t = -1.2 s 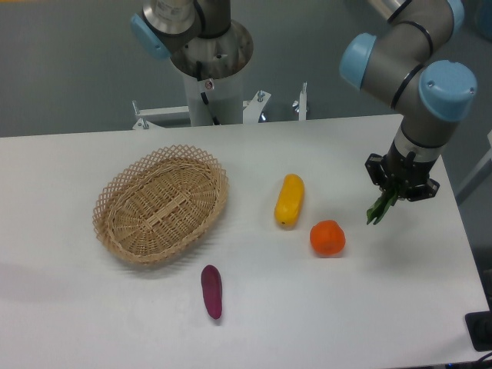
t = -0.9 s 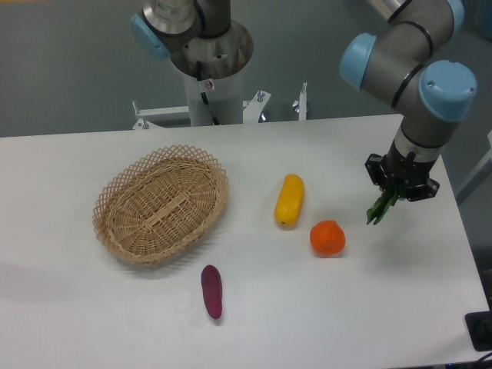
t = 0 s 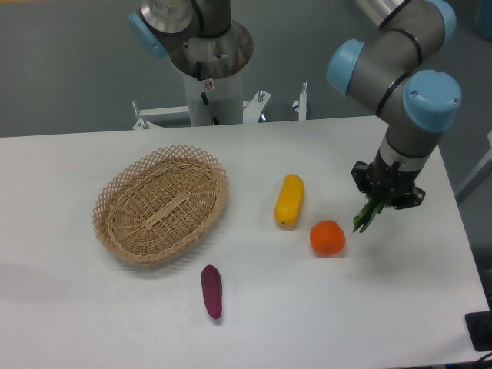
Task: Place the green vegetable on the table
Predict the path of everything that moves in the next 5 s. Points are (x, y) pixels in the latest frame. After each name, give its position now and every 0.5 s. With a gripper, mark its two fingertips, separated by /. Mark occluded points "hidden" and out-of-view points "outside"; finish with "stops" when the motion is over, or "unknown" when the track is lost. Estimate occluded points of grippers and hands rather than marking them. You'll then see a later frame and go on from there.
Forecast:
green bok choy: (378, 204) (353, 217) (307, 251) (241, 284) (174, 316) (151, 327) (158, 340) (168, 343) stops
gripper: (378, 207)/(374, 204) (353, 219)/(349, 217) (307, 252)/(303, 249) (234, 287)/(229, 284) (172, 320)/(167, 317) (161, 331)/(128, 307) (166, 324)/(129, 297) (238, 317)/(195, 294) (326, 278)/(283, 257) (398, 232)/(356, 209) (426, 220)/(386, 195)

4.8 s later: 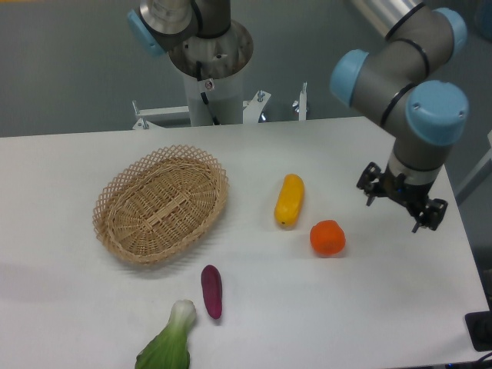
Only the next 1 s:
gripper: (414, 226)/(372, 202) (437, 216)/(398, 190) (437, 216)/(397, 190)

